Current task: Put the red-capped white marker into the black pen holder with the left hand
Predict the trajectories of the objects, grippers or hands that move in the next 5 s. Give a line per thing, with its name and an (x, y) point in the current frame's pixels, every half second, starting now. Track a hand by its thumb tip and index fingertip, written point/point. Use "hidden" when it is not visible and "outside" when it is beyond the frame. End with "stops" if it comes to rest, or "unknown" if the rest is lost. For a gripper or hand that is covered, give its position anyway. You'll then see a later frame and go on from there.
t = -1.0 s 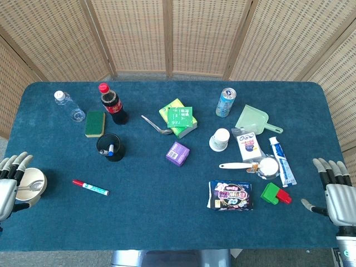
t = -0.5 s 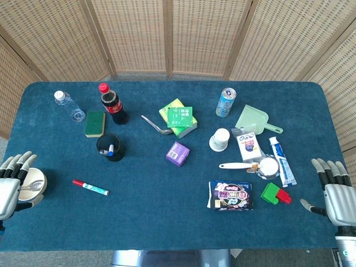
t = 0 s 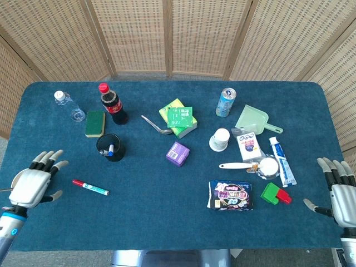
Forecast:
red-capped white marker: (91, 187) (91, 187) (91, 187) (91, 187) (91, 187) (91, 187) (90, 186) (89, 180) (80, 166) (81, 148) (93, 136)
left robot hand: (61, 192)/(67, 162) (76, 191)/(85, 170) (87, 193)/(93, 177) (92, 194)/(98, 179) (95, 193)/(102, 181) (96, 193)/(103, 182) (97, 192)/(103, 181) (96, 186)/(99, 178) (83, 172)/(85, 163) (82, 152)/(81, 143) (92, 138)/(91, 130)
right robot hand: (305, 200)/(319, 159) (306, 199)/(321, 159) (306, 199)/(322, 159) stops

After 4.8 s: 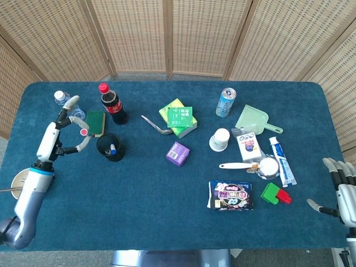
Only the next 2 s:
red-capped white marker: (89, 134) (98, 139) (106, 142) (111, 141) (111, 141)
left robot hand: (89, 137)/(87, 129) (97, 140)/(96, 132) (101, 142)/(99, 125) (89, 146)/(84, 119) (71, 156)/(68, 128)

